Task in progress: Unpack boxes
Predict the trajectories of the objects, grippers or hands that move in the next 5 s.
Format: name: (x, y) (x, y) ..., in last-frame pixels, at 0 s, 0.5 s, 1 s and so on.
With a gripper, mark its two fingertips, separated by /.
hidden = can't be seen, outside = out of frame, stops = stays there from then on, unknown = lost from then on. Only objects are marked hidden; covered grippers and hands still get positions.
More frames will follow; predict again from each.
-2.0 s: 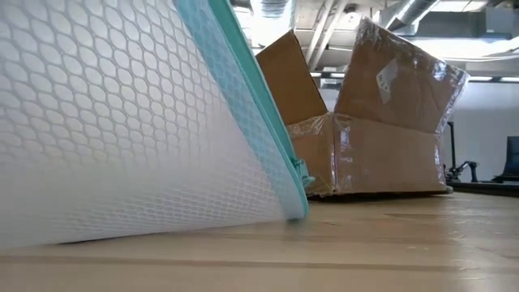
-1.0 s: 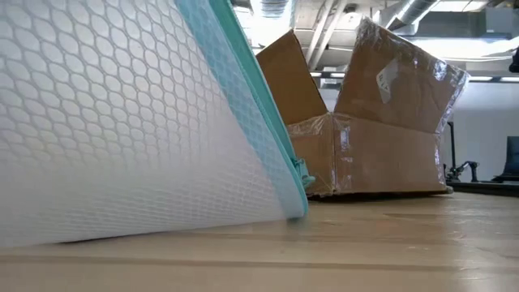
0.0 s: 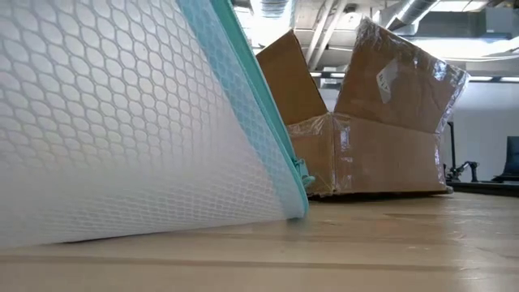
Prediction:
robot's right gripper: outside outside outside outside (289, 132)/(322, 175) (211, 98)/(243, 145) (143, 93)/(192, 168) (405, 95)/(393, 128) outside outside outside

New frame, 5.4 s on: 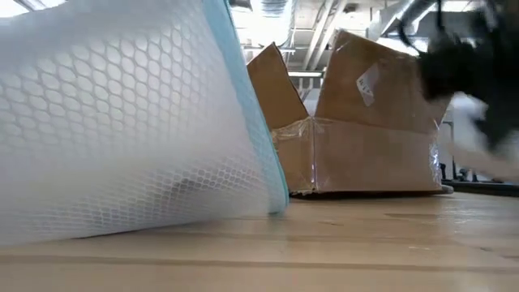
white poker card box: (485, 152) (297, 114) hidden hidden hidden hidden hidden hidden hidden hidden hidden
round floral patterned tin: hidden hidden hidden hidden hidden hidden hidden hidden hidden (408, 96) (262, 120)
robot's right gripper: (497, 167)/(498, 184) (280, 116)/(291, 148) (159, 99)/(182, 130) (296, 93)/(312, 144) outside outside outside outside outside (404, 100)/(412, 134) (215, 102)/(232, 135)

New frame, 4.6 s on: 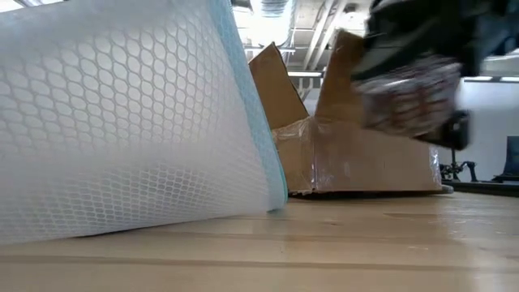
white mesh pouch with teal zipper: (131, 119) (131, 122) (135, 124) (142, 125) (137, 134) (134, 140) (135, 143) (142, 153) (142, 163) (131, 181) (118, 142)
open cardboard box: (351, 126) (351, 126) (351, 126) (351, 126) (349, 126) (347, 126) (347, 126) (350, 126) (355, 125) (362, 125) (360, 126)
round floral patterned tin: (408, 96) (225, 126) (237, 174) (244, 177) (252, 181) (253, 184) (253, 184) (256, 185) (260, 186) (261, 189) (259, 191)
robot's left gripper: outside outside outside outside outside (196, 46)/(193, 39) (223, 144)/(217, 138) (261, 174)/(258, 168) (262, 177)/(259, 171) (262, 194)/(262, 193) (264, 158)/(264, 158)
robot's right gripper: (357, 90)/(366, 125) (183, 92)/(204, 131) (154, 73)/(182, 131) (330, 96)/(329, 120) (334, 100)/(324, 116) (321, 108)/(324, 126) (363, 144)/(380, 162) (382, 152)/(397, 172) (372, 154)/(387, 172) (353, 148)/(370, 164) (305, 186)/(314, 186)

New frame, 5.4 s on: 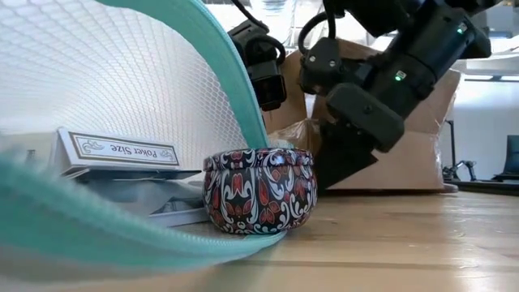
white mesh pouch with teal zipper: (118, 142) (118, 142) (119, 143) (121, 144) (118, 144) (114, 144) (112, 144) (117, 145) (142, 150) (235, 147) (259, 146)
flat white box with barcode number: (148, 216) (148, 216) (146, 217) (114, 226) (103, 230) (97, 232) (91, 234) (91, 234) hidden hidden hidden
white poker card box: (99, 152) (98, 151) (99, 152) (87, 156) (77, 156) (69, 153) (65, 150) (80, 150) (154, 151) hidden hidden
round floral patterned tin: (259, 191) (259, 191) (259, 191) (260, 193) (255, 194) (248, 195) (244, 195) (252, 195) (294, 195) hidden hidden
robot's left gripper: (264, 156)/(264, 156) (265, 155)/(265, 155) (266, 157)/(266, 157) (277, 145)/(277, 145) (293, 152)/(291, 142) (293, 185)/(291, 173) (299, 175)/(297, 161) (294, 166)/(294, 166) (303, 136)/(303, 136) (306, 128)/(306, 128) (302, 132)/(302, 132)
robot's right gripper: (298, 197)/(306, 192) (290, 180)/(295, 176) (290, 185)/(291, 185) (299, 188)/(299, 188) (303, 193)/(303, 193) (303, 194)/(303, 194) (303, 194)/(303, 194) (304, 193)/(304, 193) (334, 204)/(334, 204) (464, 205)/(464, 205) outside

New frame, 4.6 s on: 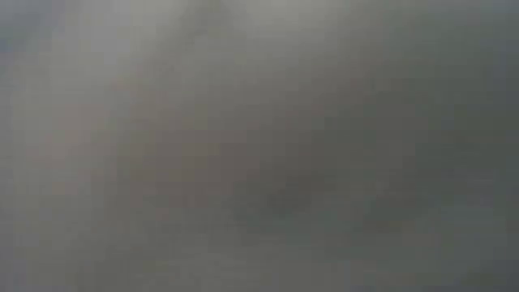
white mesh pouch with teal zipper: (259, 146) (262, 156) (269, 185) (275, 193) (270, 189) (212, 188) (135, 178) (110, 176) stops
open cardboard box: hidden hidden (355, 127) (355, 128) (355, 128) (355, 128) (355, 128) (355, 128) (355, 128) (353, 128) (303, 116)
robot's left gripper: (306, 129)/(306, 129) (301, 134)/(301, 134) (288, 112)/(286, 105) (298, 25)/(298, 16) (315, 168)/(320, 165) (157, 210)/(155, 213) (192, 96)/(191, 94) (265, 48)/(265, 44) (275, 80)/(266, 81) (278, 102)/(274, 103) (296, 74)/(296, 74)
robot's right gripper: (503, 174)/(503, 174) outside outside outside outside outside outside (503, 130)/(488, 133) (461, 131)/(456, 135) (468, 131)/(464, 135) (508, 87)/(501, 95)

